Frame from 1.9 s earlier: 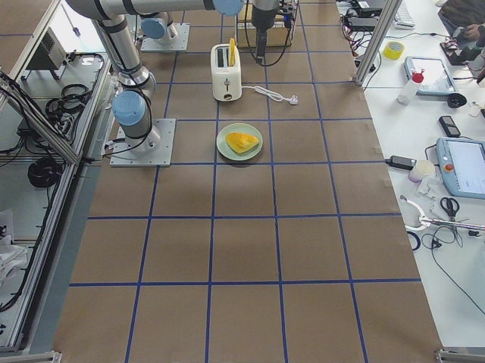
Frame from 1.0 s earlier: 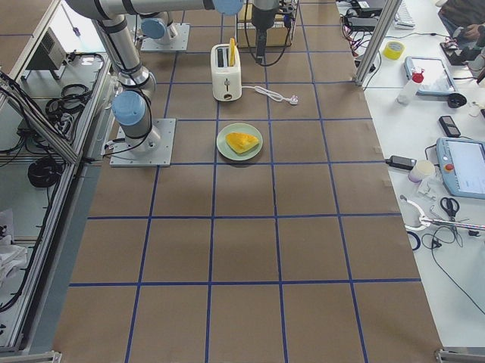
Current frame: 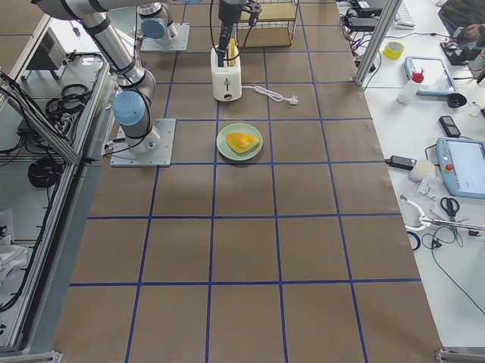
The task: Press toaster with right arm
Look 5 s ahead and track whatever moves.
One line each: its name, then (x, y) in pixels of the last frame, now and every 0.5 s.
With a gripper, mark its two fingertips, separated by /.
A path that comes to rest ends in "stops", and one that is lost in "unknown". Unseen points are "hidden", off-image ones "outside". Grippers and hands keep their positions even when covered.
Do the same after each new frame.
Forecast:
robot's right gripper: (226, 45)/(222, 57) (218, 62)/(218, 63) (230, 71)/(230, 71) (231, 79)/(231, 79) (232, 75)/(232, 75) (234, 79)/(234, 79) (232, 78)/(232, 78) (228, 80)/(228, 80) (227, 80)/(227, 81) stops

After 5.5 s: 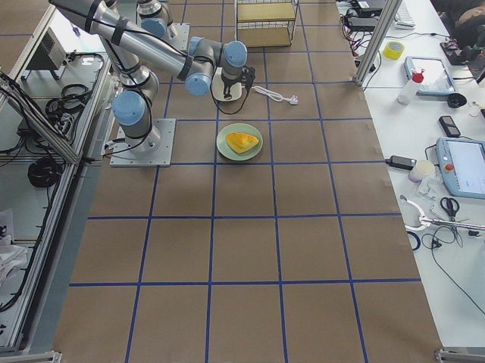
toaster lever: (227, 92) (227, 93) (227, 92) (227, 87) (227, 83) stops
robot's right gripper: (226, 87)/(226, 87) (226, 88)/(226, 88) (226, 91)/(226, 91) (231, 88)/(231, 88) (240, 78)/(240, 78) (252, 60)/(251, 70) (257, 46)/(259, 62) (262, 45)/(268, 61) (266, 46)/(269, 62) (265, 44)/(266, 59) (262, 49)/(263, 64)

